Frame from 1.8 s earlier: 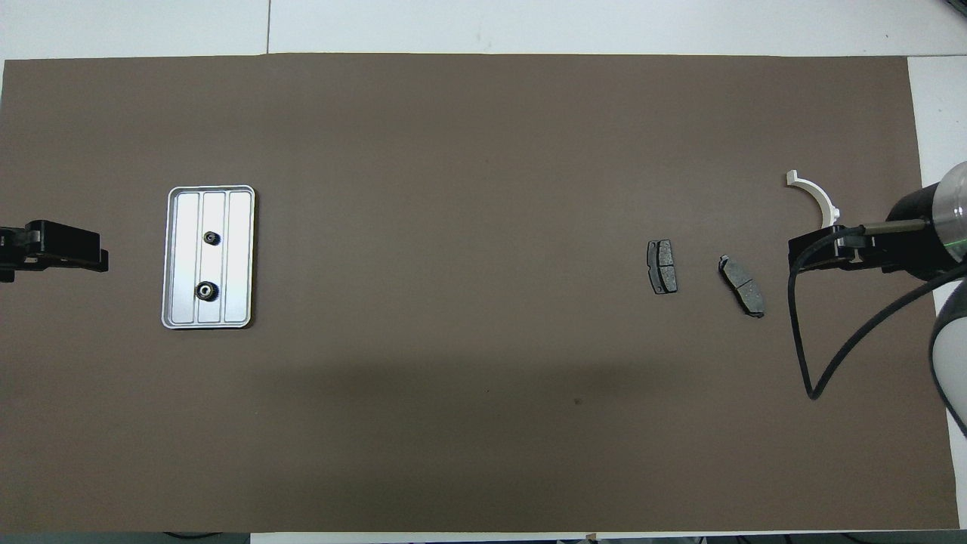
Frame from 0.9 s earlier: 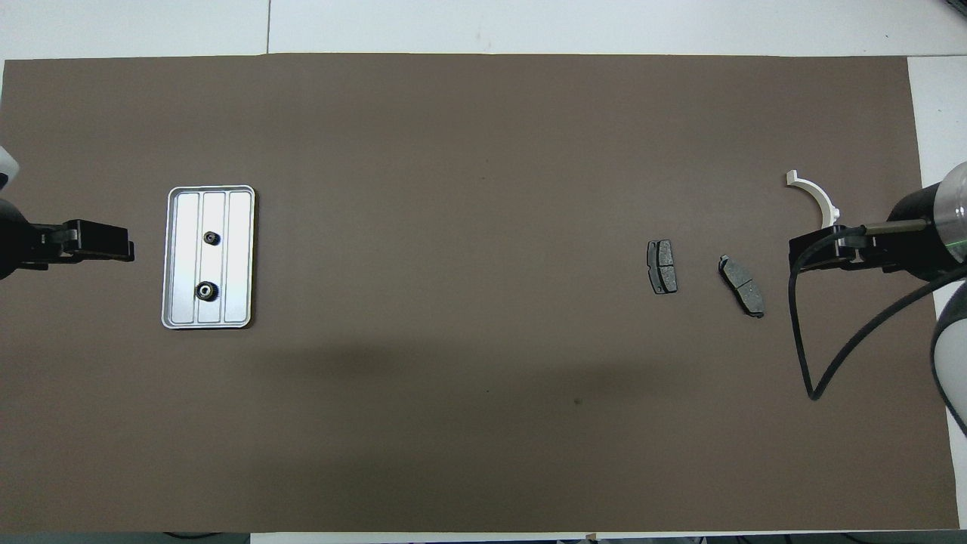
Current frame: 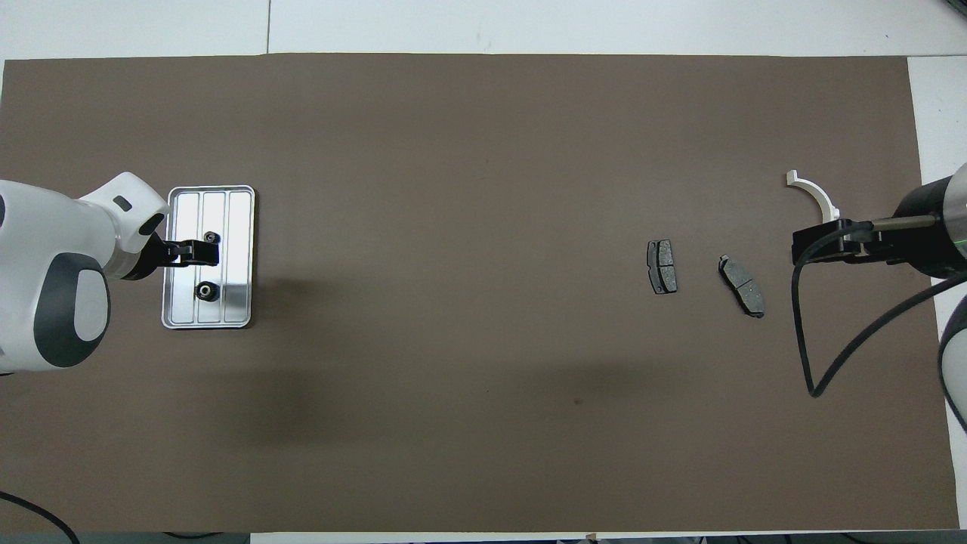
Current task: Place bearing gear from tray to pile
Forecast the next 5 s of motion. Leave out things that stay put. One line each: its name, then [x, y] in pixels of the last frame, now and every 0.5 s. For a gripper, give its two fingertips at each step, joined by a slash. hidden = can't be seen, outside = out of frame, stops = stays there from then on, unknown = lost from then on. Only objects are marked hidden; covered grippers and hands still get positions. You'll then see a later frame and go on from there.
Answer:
larger black bearing gear: [207, 290] [207, 290] [207, 290] [207, 290] [207, 290] [207, 290] [212, 254] hidden hidden hidden hidden
robot's left gripper: [202, 253]/[143, 257] [221, 287]/[167, 288] [216, 295]/[166, 293] [222, 293]/[174, 290] [224, 293]/[176, 291] [216, 290]/[191, 289] [203, 266]/[182, 266] [318, 214]/[295, 221] [455, 260]/[434, 269] [472, 268]/[453, 275] [463, 281]/[445, 289]
robot's right gripper: [887, 254]/[800, 255] [892, 254]/[804, 254] [901, 253]/[814, 252] [904, 253]/[816, 252] [904, 253]/[816, 252] [901, 254]/[814, 253] [854, 246]/[773, 247] [764, 232]/[695, 229] [746, 225]/[681, 223] stops

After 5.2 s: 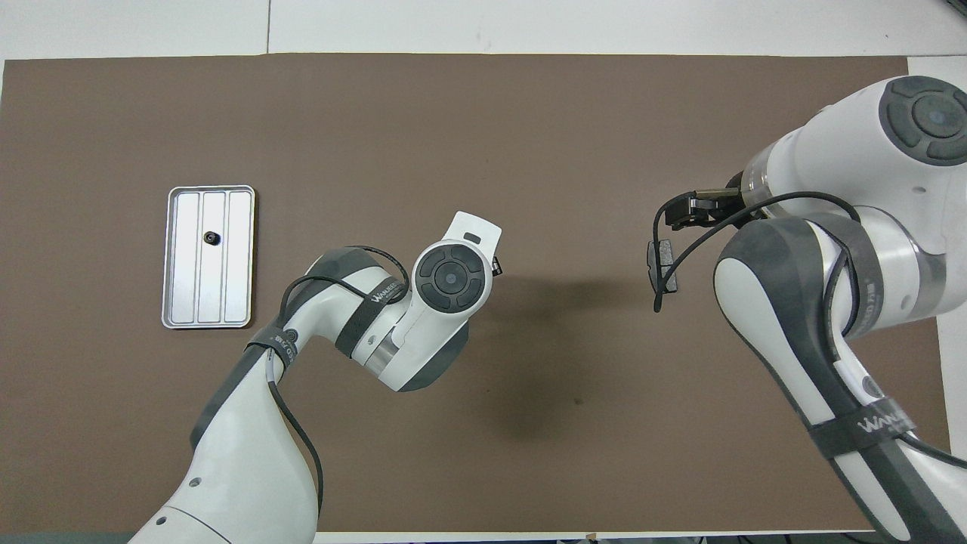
smaller black bearing gear: [212, 237] [212, 237] [212, 237] [212, 237] [212, 237] [212, 237] [212, 237] [212, 237] [211, 236] [197, 219] [177, 196]
robot's left gripper: [467, 277]/[440, 288] [416, 233]/[365, 249] [145, 196]/[82, 203] [196, 205]/[145, 208] [216, 235]/[169, 238] [228, 241]/[185, 243] [227, 239]/[184, 241] [227, 236]/[185, 238] [215, 236]/[200, 237] [197, 223]/[183, 223] [275, 201]/[259, 204]
robot's right gripper: [741, 225]/[677, 223] [719, 229]/[655, 223] [597, 258]/[538, 243] [519, 283]/[464, 263] [477, 296]/[433, 278] [480, 293]/[437, 274] [474, 301]/[436, 284] [470, 295]/[442, 282] [464, 290]/[447, 282] [495, 260]/[477, 252] [680, 172]/[658, 173]

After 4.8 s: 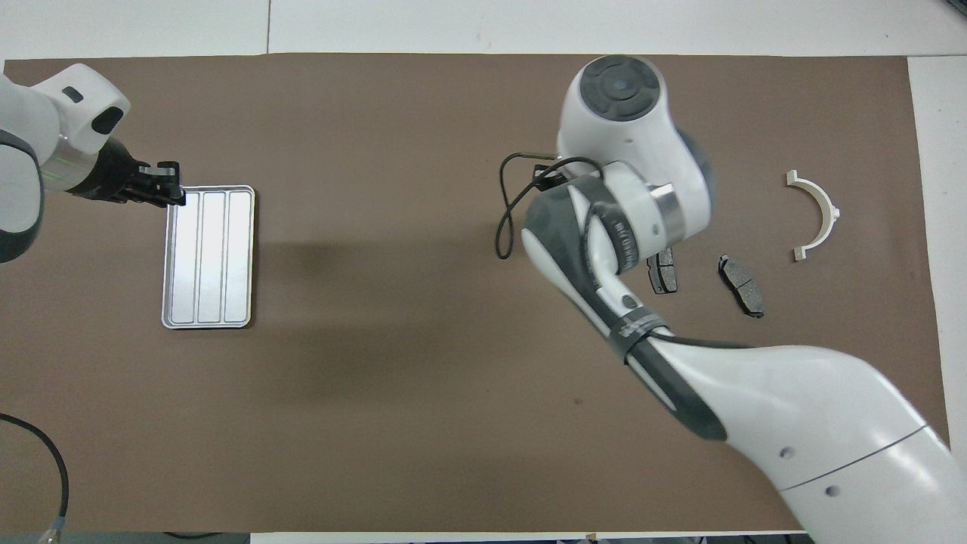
smaller black bearing gear: [177, 196] hidden hidden hidden [452, 272] [452, 272] hidden hidden hidden hidden hidden
robot's left gripper: [170, 198]/[154, 199] [401, 236]/[386, 240] [459, 261]/[446, 265] [458, 269]/[445, 273] [460, 267]/[435, 275] [322, 171]/[257, 193] [12, 159]/outside [13, 227]/outside [50, 247]/outside [56, 248]/outside [57, 257]/outside
robot's right gripper: [588, 203]/[567, 199] [729, 163]/[709, 166] [731, 172]/[712, 175] [726, 175]/[707, 178] [736, 172]/[698, 179] [708, 175]/[654, 177] [536, 243]/[483, 223] [474, 279]/[425, 257] [478, 277]/[430, 255] [476, 280]/[433, 261] [468, 277]/[445, 267]

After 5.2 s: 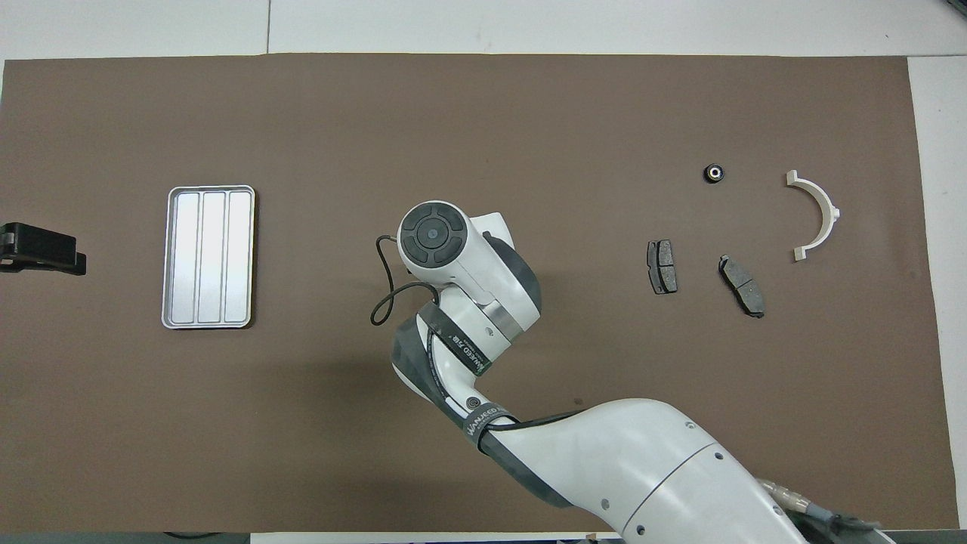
robot's left gripper: [66, 262]/outside [84, 265]/outside [93, 268]/[4, 274] [93, 268]/[4, 274] [93, 267]/[4, 273] [93, 266]/[4, 272] [93, 266]/[4, 271] [94, 262]/[5, 267] [97, 259]/[9, 264] [101, 252]/[13, 256] [100, 247]/[13, 251]
robot's right gripper: [463, 275]/[451, 270] [506, 254]/[493, 249] [698, 173]/[682, 175] [780, 163]/[766, 167] [774, 161]/[761, 166] [759, 160]/[746, 165] [758, 159]/[743, 165] [769, 148]/[725, 165] [783, 139]/[732, 158] [790, 138]/[737, 157] [837, 163]/[773, 183]

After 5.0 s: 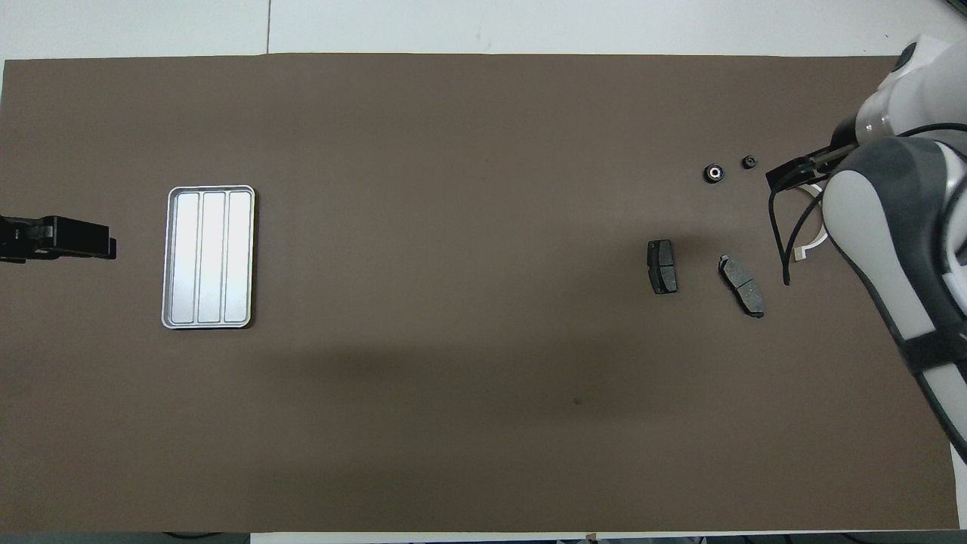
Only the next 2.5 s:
robot's right gripper: [838, 163]/[774, 184] [903, 225]/[821, 241] [911, 264]/[823, 273] [921, 270]/[831, 280] [913, 275]/[824, 282] [909, 275]/[821, 283]

